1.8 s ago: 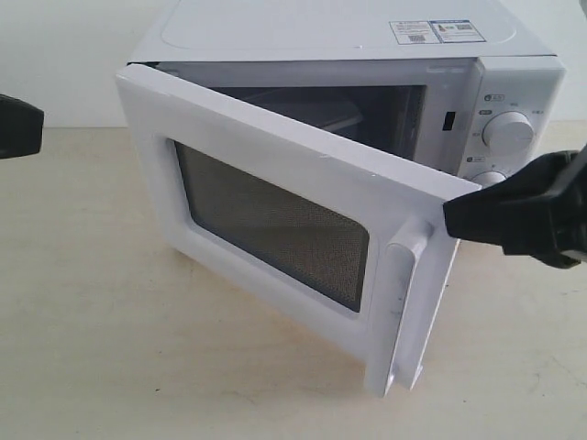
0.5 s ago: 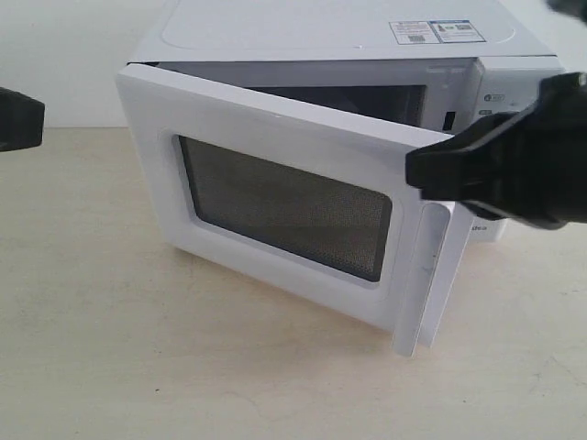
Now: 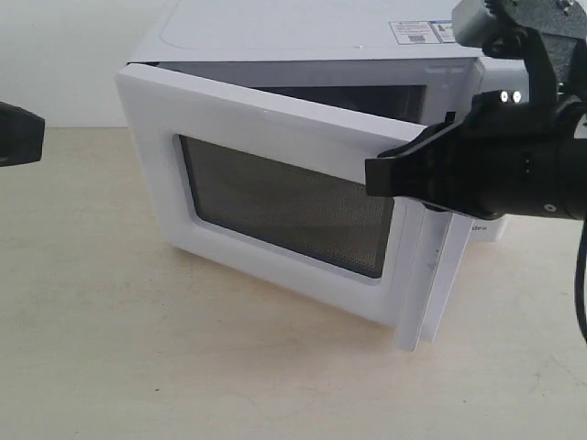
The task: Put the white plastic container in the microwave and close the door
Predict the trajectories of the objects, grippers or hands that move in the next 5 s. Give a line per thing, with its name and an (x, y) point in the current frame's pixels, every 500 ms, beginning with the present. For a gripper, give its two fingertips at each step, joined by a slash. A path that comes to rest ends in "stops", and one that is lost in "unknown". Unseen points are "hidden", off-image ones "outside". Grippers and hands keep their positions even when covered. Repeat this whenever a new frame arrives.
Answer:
white microwave door: (294, 202) (299, 174) (301, 167) (302, 166) (301, 167) (301, 164) (301, 161) (301, 158) (300, 155) stops
right gripper: (367, 164)/(369, 191) (427, 115)/(427, 138) (455, 95)/(451, 121) (449, 101)/(445, 124) (358, 132)/(354, 155) (356, 127)/(353, 149) (355, 122)/(351, 143) (353, 116)/(349, 138) (347, 112)/(344, 133) (352, 99)/(349, 121) (359, 86)/(355, 108)

